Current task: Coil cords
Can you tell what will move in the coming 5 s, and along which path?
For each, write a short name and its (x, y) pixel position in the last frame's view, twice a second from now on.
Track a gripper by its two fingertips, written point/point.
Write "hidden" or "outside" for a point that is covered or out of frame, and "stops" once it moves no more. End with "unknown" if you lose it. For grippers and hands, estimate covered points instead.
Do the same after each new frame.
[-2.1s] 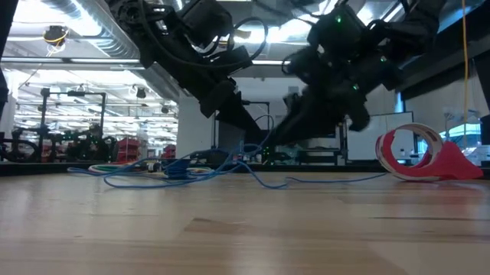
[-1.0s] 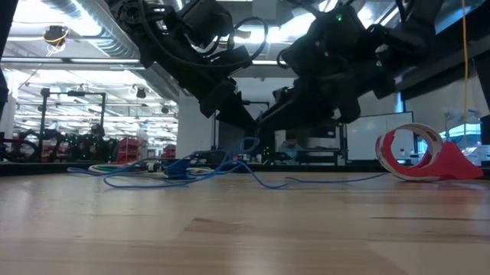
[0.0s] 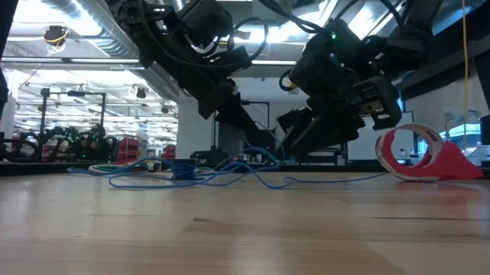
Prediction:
blue cord: (224, 170) (225, 170) (226, 170) (226, 170) (226, 169) (228, 169) (230, 169) (232, 170) (232, 170) (240, 169) (249, 162)
robot's right gripper: (294, 150)/(280, 152) (320, 131)/(310, 134) (301, 160)/(293, 154) (277, 171)/(271, 159) (274, 164)/(273, 163) (281, 165)/(281, 163) (284, 171)/(283, 169) (289, 169)/(286, 159) (284, 169)/(281, 163) (290, 164)/(290, 163) (298, 142)/(298, 142)

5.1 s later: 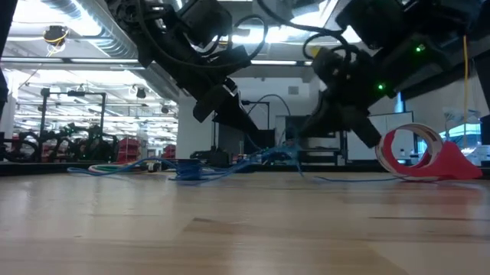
blue cord: (251, 161) (263, 159) (264, 161) (264, 161) (264, 161) (265, 160) (267, 159) (271, 157) (278, 154) stops
spool of blue cord: (189, 170) (213, 170) (224, 170) stops
robot's left gripper: (256, 132)/(256, 132) (262, 125)/(262, 126) (260, 125)/(261, 128) (271, 116)/(273, 118) (282, 117)/(286, 113) (285, 131)/(290, 127) (297, 139)/(299, 135) (294, 111)/(293, 109) (290, 98)/(289, 97) (272, 106)/(272, 106) (274, 110)/(274, 110)
robot's right gripper: (300, 136)/(300, 136) (307, 139)/(307, 139) (306, 139)/(306, 139) (306, 139)/(306, 139) (303, 136)/(303, 136) (303, 136)/(303, 136) (302, 135)/(302, 135) (303, 136)/(303, 136) (304, 139)/(304, 139) (314, 123)/(312, 120) (309, 128)/(306, 123)

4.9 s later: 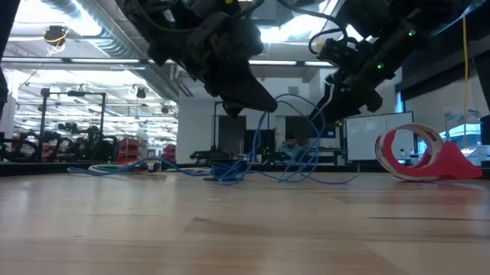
blue cord: (276, 150) (276, 151) (276, 151) (276, 151) (276, 151) (276, 149) (275, 153) (274, 155) (276, 154) (285, 156) (296, 159)
robot's left gripper: (272, 109)/(272, 109) (275, 113)/(275, 113) (276, 113)/(276, 112) (276, 113)/(276, 112) (276, 113)/(276, 112) (275, 106)/(275, 106) (272, 116)/(272, 116) (273, 119)/(273, 119) (277, 115)/(277, 114) (269, 110)/(273, 99) (282, 109)/(287, 98)
robot's right gripper: (311, 126)/(308, 122) (298, 116)/(295, 110) (297, 116)/(295, 109) (298, 116)/(295, 109) (309, 124)/(301, 115) (345, 109)/(327, 105) (333, 137)/(315, 126) (319, 123)/(302, 115) (308, 122)/(303, 119) (323, 132)/(322, 132) (351, 129)/(350, 129)

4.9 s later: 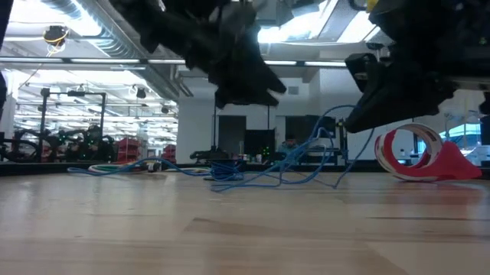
blue cord: (296, 159) (296, 159) (299, 158) (310, 152) (322, 146) (326, 143) (304, 150) (311, 163) (319, 175) (322, 180) (322, 180)
robot's left gripper: (277, 103)/(283, 92) (299, 122)/(304, 112) (319, 143)/(326, 124) (326, 144)/(330, 133) (310, 146)/(311, 146) (292, 158)/(292, 158) (290, 159)/(290, 158) (295, 138)/(295, 138) (290, 110)/(291, 110) (285, 115)/(285, 115) (286, 114)/(286, 114)
robot's right gripper: (348, 129)/(347, 129) (351, 128)/(351, 128) (350, 128)/(350, 128) (351, 129)/(350, 129) (371, 76)/(370, 76) outside outside (417, 41)/(397, 43) (368, 129)/(361, 115) (322, 141)/(311, 126) (309, 146)/(302, 138)

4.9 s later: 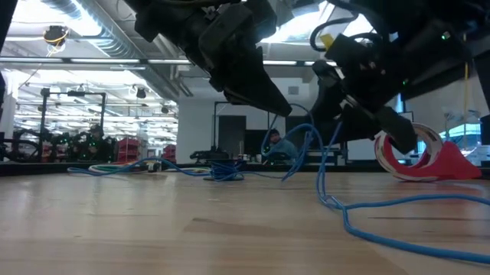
blue cord: (322, 180) (322, 177) (317, 174) (316, 173) (316, 174) (316, 175) (316, 175) (317, 174) (317, 172) stops
spool of blue cord: (224, 170) (224, 170) (224, 170) (227, 170) (227, 170) (227, 170) (227, 170) (228, 170) (235, 170) (251, 170) (267, 170)
robot's left gripper: (286, 114)/(286, 113) (273, 114)/(274, 114) (261, 118)/(261, 118) (270, 110)/(271, 110) (270, 106)/(270, 106) (271, 104)/(271, 104) (273, 100)/(274, 100) (272, 101)/(273, 101) (277, 114)/(277, 113) (286, 93)/(287, 93) (292, 78)/(293, 78)
robot's right gripper: (310, 146)/(300, 133) (293, 125)/(293, 124) (281, 107)/(281, 107) (271, 93)/(271, 94) (298, 79)/(292, 80) (315, 97)/(312, 90) (294, 137)/(287, 129) (294, 132)/(293, 131) (283, 100)/(283, 100) (279, 102)/(279, 102) (280, 109)/(280, 110)

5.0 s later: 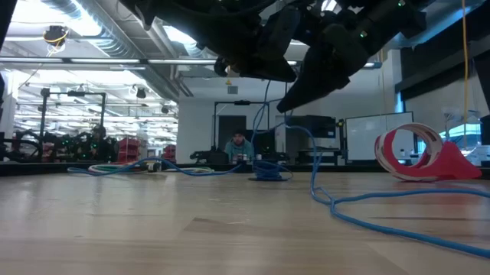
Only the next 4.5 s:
blue cord: (316, 168) (317, 167) (318, 166) (320, 164) (322, 163) (322, 163) (322, 163) (321, 161) (322, 159) (325, 160)
spool of blue cord: (267, 170) (267, 170) (274, 170) (285, 171) (292, 171) stops
robot's left gripper: (292, 78)/(293, 78) (292, 79)/(293, 79) (297, 67)/(298, 67) (300, 58)/(301, 58) (300, 59)/(300, 59) (301, 58)/(301, 58) (301, 57)/(301, 57) (302, 54)/(303, 54) (278, 100)/(278, 100) (266, 91)/(273, 92)
robot's right gripper: (280, 109)/(280, 110) (297, 82)/(292, 87) (298, 79)/(291, 85) (298, 82)/(291, 86) (319, 58)/(311, 63) (324, 54)/(318, 52) (304, 59)/(302, 57) (306, 50)/(305, 49) (311, 34)/(311, 34) (315, 42)/(315, 42)

